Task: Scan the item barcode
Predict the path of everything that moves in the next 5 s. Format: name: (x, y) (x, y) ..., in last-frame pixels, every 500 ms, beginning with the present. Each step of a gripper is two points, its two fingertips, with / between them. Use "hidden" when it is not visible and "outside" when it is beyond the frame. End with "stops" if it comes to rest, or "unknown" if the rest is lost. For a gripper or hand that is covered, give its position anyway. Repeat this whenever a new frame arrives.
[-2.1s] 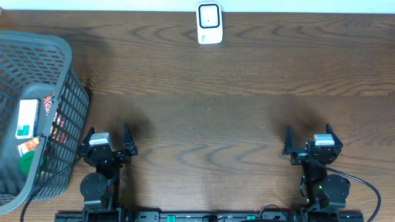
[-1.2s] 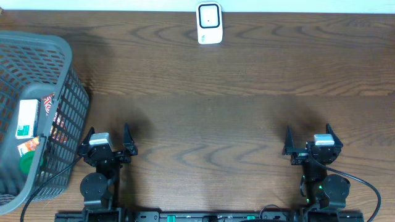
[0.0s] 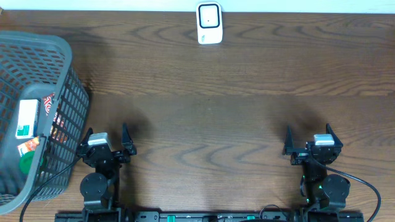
robot's left gripper: (91, 128)/(123, 125) (101, 106)/(133, 109) (148, 79)/(167, 97) (61, 38)/(88, 42) outside outside/(7, 116) (5, 173)/(10, 140) (12, 173)/(15, 141) (26, 176)/(28, 146) (32, 171)/(33, 152) (7, 144)/(7, 121)

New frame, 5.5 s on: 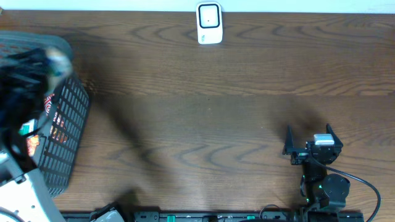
small jar with green lid: (56, 65) (139, 87) (191, 101) (196, 103) stops
red wrapped candy bar: (55, 118) (55, 118) (55, 118) (55, 118) (55, 118) (55, 118) (55, 118) (45, 110) (20, 89) (41, 59) (126, 58)
robot's left gripper: (39, 70)/(42, 50) (154, 81)/(171, 69) (188, 93)/(206, 89) (189, 94)/(217, 96) outside/(31, 12) outside (21, 124)/(44, 103) (50, 120)/(63, 110) (31, 99)/(35, 96) outside (141, 51)/(142, 51)

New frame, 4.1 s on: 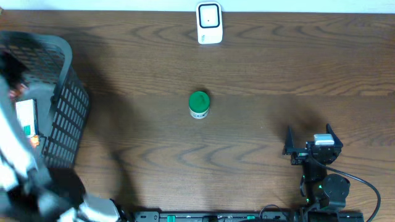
red wrapped candy bar: (15, 85) (47, 53) (159, 68) (246, 104) (255, 124) stops
robot's left gripper: (2, 76)/(4, 74) outside (175, 61)/(176, 61) (256, 107)/(257, 107) (258, 106)/(271, 95) (247, 83)/(260, 69) (99, 16)/(132, 1) outside outside (12, 151)/(16, 123) (27, 157)/(29, 130)

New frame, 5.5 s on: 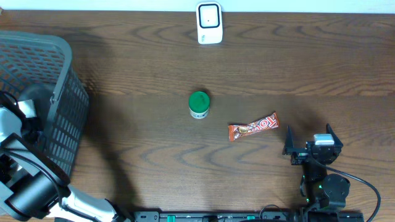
white and green box: (29, 118) (30, 118) (16, 94) (1, 63) (40, 119) (41, 118) (42, 118) (42, 117) (42, 116) (43, 115) (45, 113)
grey plastic basket: (34, 117) (34, 117) (34, 117) (34, 117) (34, 117) (34, 117) (34, 117) (34, 117) (34, 117) (35, 115) (36, 109)
robot's left gripper: (29, 157)/(31, 131) (33, 154)/(34, 143) outside outside (33, 147)/(35, 137) (40, 159)/(45, 139) (39, 159)/(46, 138) (44, 149)/(52, 128) (37, 144)/(45, 121) (24, 142)/(32, 114) (37, 120)/(49, 94)

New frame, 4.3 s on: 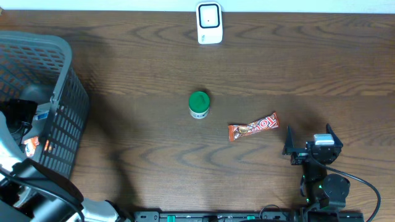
small orange packet: (35, 146) (37, 142) (38, 139) (38, 136) (36, 134) (36, 134) (36, 134) hidden (30, 131) (30, 64) (118, 63)
white and green box: (42, 116) (44, 114) (47, 112) (49, 106) (52, 99) stops
grey plastic basket: (34, 117) (35, 111) (37, 105) (38, 102) stops
robot's left gripper: (20, 140)/(28, 111) (30, 134)/(40, 105) (38, 114)/(54, 92) (25, 153)/(34, 124) (24, 143)/(35, 114) (36, 139)/(42, 109) (35, 148)/(32, 119) (45, 149)/(40, 128) (37, 142)/(35, 131) (14, 67)/(9, 52) (126, 76)/(135, 63)

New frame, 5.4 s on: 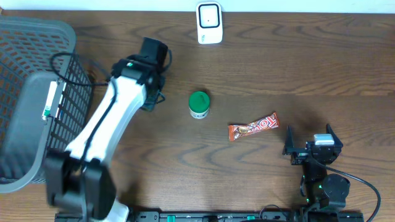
robot's left gripper: (149, 97)/(154, 84) (161, 113)/(166, 93) (117, 48)/(143, 23) outside outside/(2, 62) (9, 82)/(41, 75) (34, 98)/(60, 92) (36, 98)/(63, 93) (30, 96)/(58, 91) (37, 92)/(66, 90) (41, 93)/(68, 92)

